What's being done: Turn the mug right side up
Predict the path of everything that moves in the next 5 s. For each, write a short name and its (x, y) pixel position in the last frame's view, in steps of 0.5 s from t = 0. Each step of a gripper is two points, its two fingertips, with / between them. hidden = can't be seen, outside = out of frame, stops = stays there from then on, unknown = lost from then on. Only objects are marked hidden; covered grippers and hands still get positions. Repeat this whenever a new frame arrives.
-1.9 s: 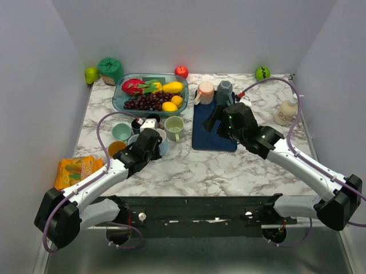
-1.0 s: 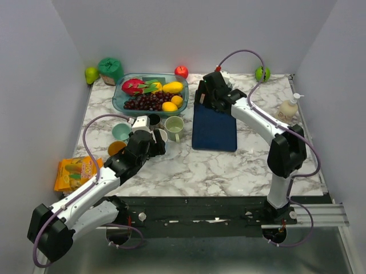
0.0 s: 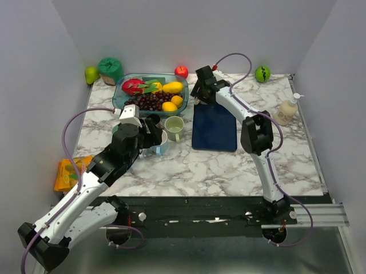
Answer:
pink mug: (205, 93) (206, 94) (209, 96) (211, 106) (211, 113) (209, 113) (209, 113) (207, 104) (199, 86) (193, 75) (188, 76)
robot's left gripper: (145, 132)/(161, 130) (144, 131)/(161, 129) (144, 131)/(160, 129) (144, 131)/(161, 129) (145, 133)/(161, 130) (145, 132)/(161, 130) (145, 132)/(161, 130) (149, 131)/(167, 129) (169, 119)/(184, 122) (188, 100)/(195, 106) (191, 96)/(195, 101)
robot's right gripper: (195, 96)/(207, 102) (202, 95)/(211, 101) (209, 101)/(211, 101) (211, 110)/(213, 110) (211, 124)/(216, 124) (208, 119)/(215, 118) (210, 119)/(212, 118) (211, 113)/(213, 113) (203, 94)/(205, 94) (199, 90)/(200, 89) (194, 95)/(194, 93)

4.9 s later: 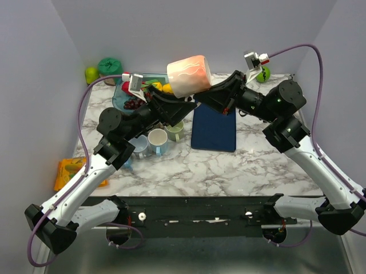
pink mug: (189, 76) (186, 76) (179, 82) (171, 102) (161, 142) (150, 166) (144, 170) (143, 171) hidden (142, 171) (142, 171)
robot's left gripper: (191, 97)/(195, 102) (192, 95)/(194, 98) (189, 98)/(189, 98) (170, 117)/(171, 117) (157, 159)/(158, 160) (145, 181)/(147, 181) (142, 181)/(143, 180) (142, 185)/(144, 184) (138, 187)/(151, 184) (132, 163)/(153, 159) (139, 145)/(161, 144)
robot's right gripper: (195, 94)/(195, 92) (191, 95)/(191, 94) (188, 96)/(189, 94) (206, 111)/(216, 117) (212, 108)/(230, 115) (212, 116)/(231, 122) (215, 117)/(233, 123) (222, 117)/(240, 123) (223, 115)/(241, 119) (228, 104)/(246, 104) (224, 99)/(239, 97)

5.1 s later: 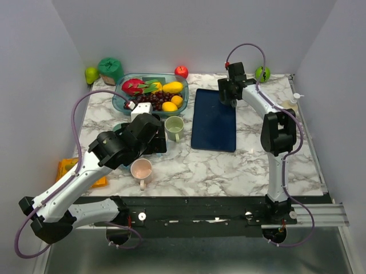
grey-blue mug: (228, 93) (226, 94) (224, 93) (221, 99) (214, 106) (209, 99) (199, 85) (201, 74) (202, 72) (197, 81) (179, 110)
robot's left gripper: (142, 144)/(163, 143) (145, 141)/(166, 140) (143, 141)/(164, 139) (145, 142)/(165, 140) (150, 142)/(170, 140) (163, 136)/(182, 136) (188, 107)/(203, 107) (195, 94)/(204, 92) (199, 91)/(201, 91) (196, 97)/(197, 97) (175, 128)/(177, 128)
robot's right gripper: (223, 99)/(238, 96) (225, 99)/(232, 97) (228, 99)/(228, 99) (226, 104)/(226, 104) (218, 118)/(218, 118) (212, 109)/(212, 109) (203, 97)/(203, 97) (203, 90)/(203, 90) (202, 89)/(202, 89) (200, 96)/(202, 97) (215, 115)/(225, 119)

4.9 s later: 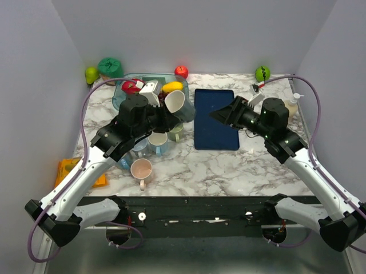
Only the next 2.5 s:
grey-blue mug: (180, 106) (176, 128) (172, 149) (169, 161) stops
robot's left gripper: (177, 119)/(179, 120) (168, 160)/(170, 160) (166, 167)/(168, 168) (163, 170)/(171, 172) (152, 156)/(172, 157) (122, 127)/(145, 129)
robot's right gripper: (211, 113)/(219, 115) (222, 122)/(235, 127) (222, 130)/(235, 136) (223, 131)/(236, 137) (227, 132)/(242, 139) (239, 121)/(255, 129)

